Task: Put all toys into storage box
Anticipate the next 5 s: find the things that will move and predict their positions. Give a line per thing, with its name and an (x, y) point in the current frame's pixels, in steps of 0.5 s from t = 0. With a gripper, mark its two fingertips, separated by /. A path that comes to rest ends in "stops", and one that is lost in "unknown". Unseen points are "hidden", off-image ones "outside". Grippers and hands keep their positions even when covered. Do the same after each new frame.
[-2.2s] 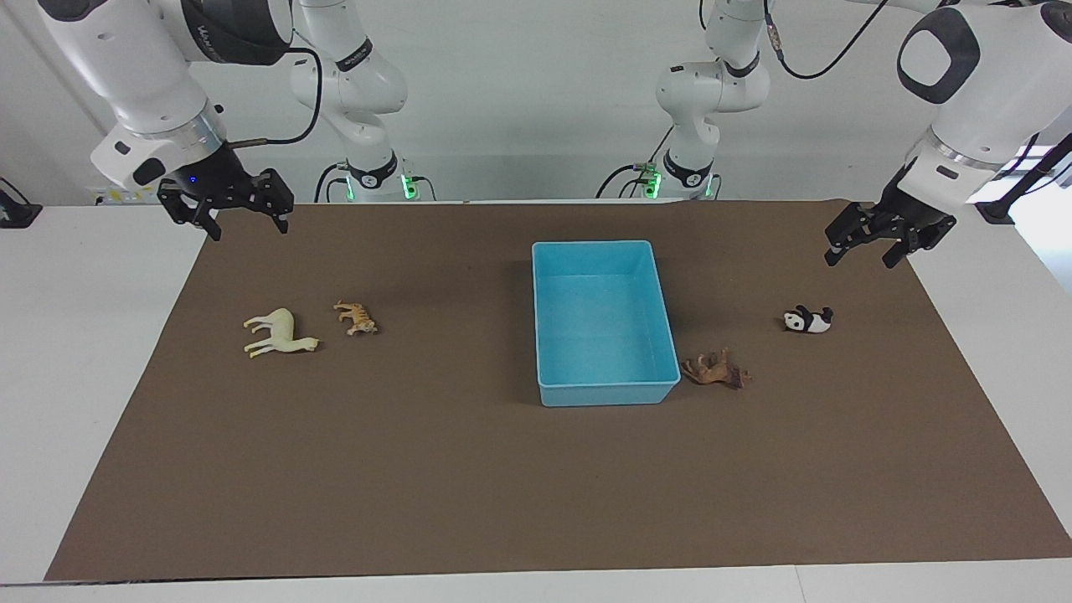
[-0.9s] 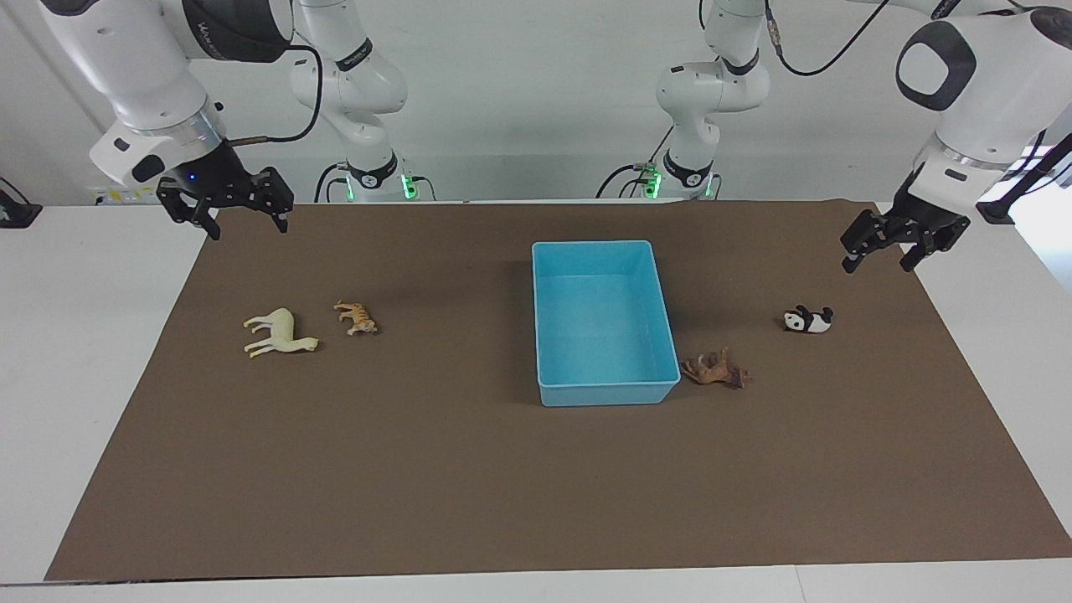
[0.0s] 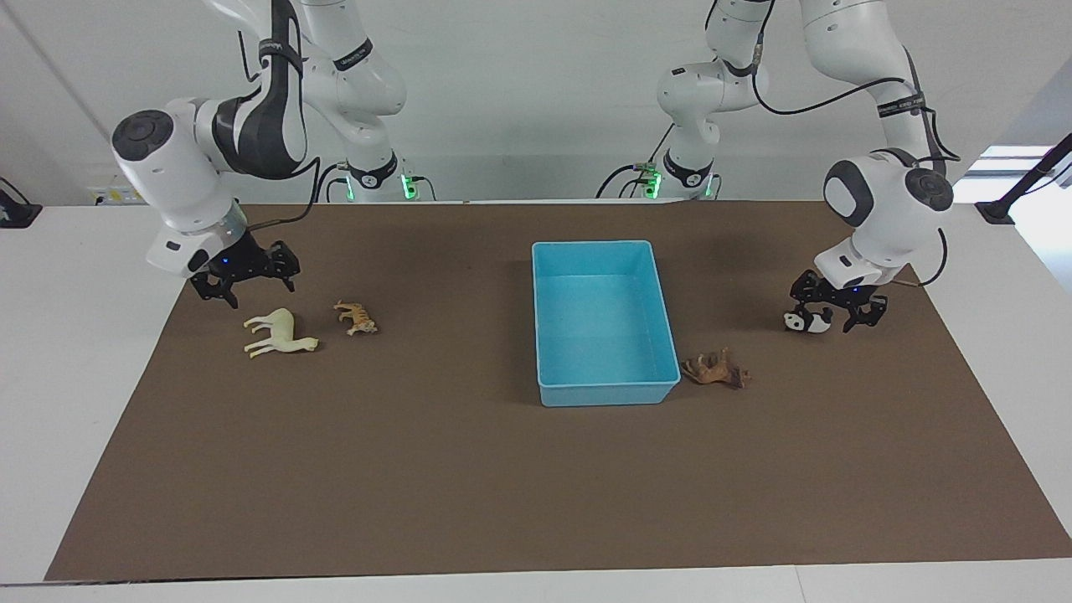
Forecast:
black and white toy panda: (809, 320) (809, 320) (809, 320) (810, 320) (796, 302) (713, 270) (618, 267) (594, 308) (580, 343) stops
cream toy llama: (278, 333) (278, 333) (278, 333) (280, 335) (278, 331) (290, 313) (350, 296) (397, 285) (467, 262) (546, 249) (579, 270)
robot's left gripper: (798, 313)/(843, 330) (798, 310)/(842, 329) (790, 319)/(833, 338) (793, 321)/(828, 332) (812, 301)/(845, 308) (700, 266)/(732, 262) (596, 270)/(624, 261) (602, 278)/(636, 260) (670, 302)/(694, 276) (742, 342)/(744, 306) (741, 377)/(736, 338)
robot's right gripper: (236, 305)/(289, 290) (251, 320)/(299, 305) (255, 336)/(302, 324) (259, 338)/(305, 328) (272, 336)/(293, 332) (274, 308)/(297, 304) (361, 283)/(383, 286) (375, 279)/(397, 284) (445, 259)/(466, 265) (557, 227)/(578, 230) (585, 264)/(607, 265)

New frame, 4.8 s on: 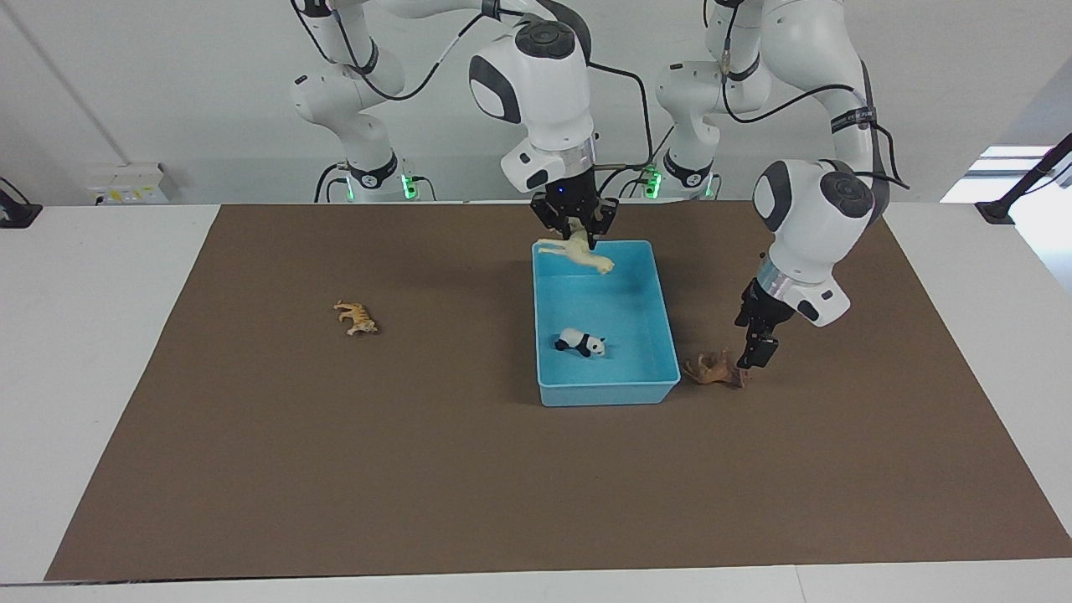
cream toy llama: (574, 251) (584, 290) (595, 304) stops
brown toy lion: (715, 370) (715, 370) (715, 370) (718, 365) (723, 358) (703, 324) (621, 341) (621, 350) stops
robot's left gripper: (745, 370)/(740, 331) (729, 379)/(727, 341) (722, 382)/(720, 345) (716, 383)/(714, 355) (719, 376)/(718, 362) (701, 333)/(703, 318) (633, 313)/(644, 290) (646, 312)/(665, 279) (761, 260)/(798, 237) (792, 214)/(844, 209) (795, 216)/(850, 212)
robot's right gripper: (573, 250)/(594, 252) (585, 267)/(610, 268) (554, 264)/(605, 268) (478, 283)/(530, 275) (393, 304)/(438, 284) (349, 316)/(392, 294) (335, 322)/(376, 301) (333, 322)/(374, 301) (337, 319)/(366, 304) (348, 316)/(363, 308) (357, 303)/(372, 297)

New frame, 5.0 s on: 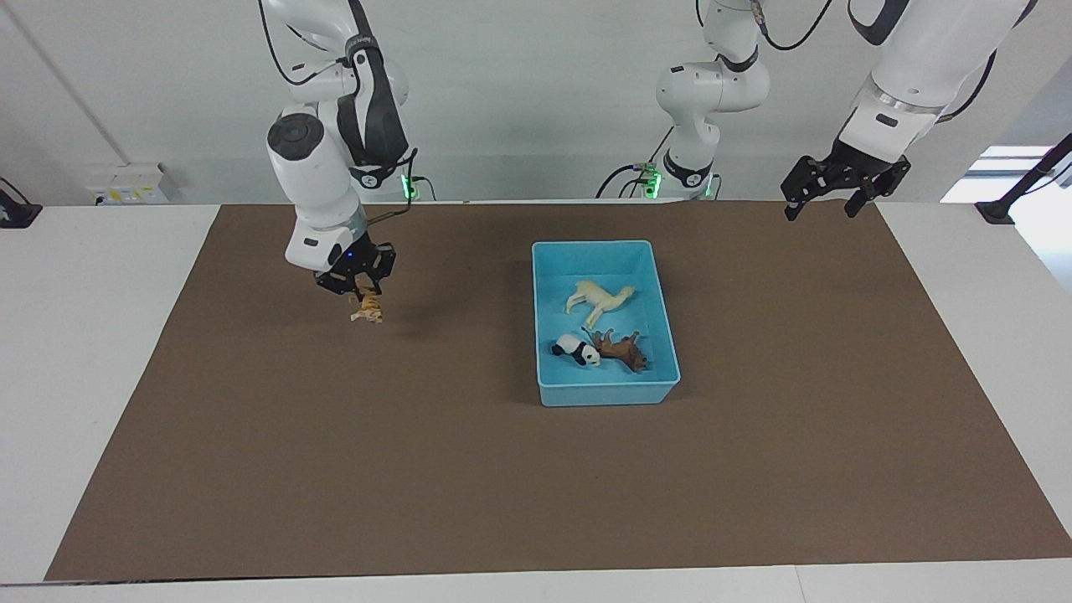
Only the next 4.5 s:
small orange toy tiger: (369, 305) (505, 268) (582, 291) (565, 323) (557, 319) stops
robot's right gripper: (360, 301)/(375, 295) (495, 261)/(512, 259) (584, 276)/(601, 273) (554, 278)/(603, 269) (413, 277)/(471, 265) (232, 242)/(297, 233) (233, 221)/(295, 216) (245, 231)/(305, 228) (236, 228)/(296, 226) (235, 232)/(295, 229)

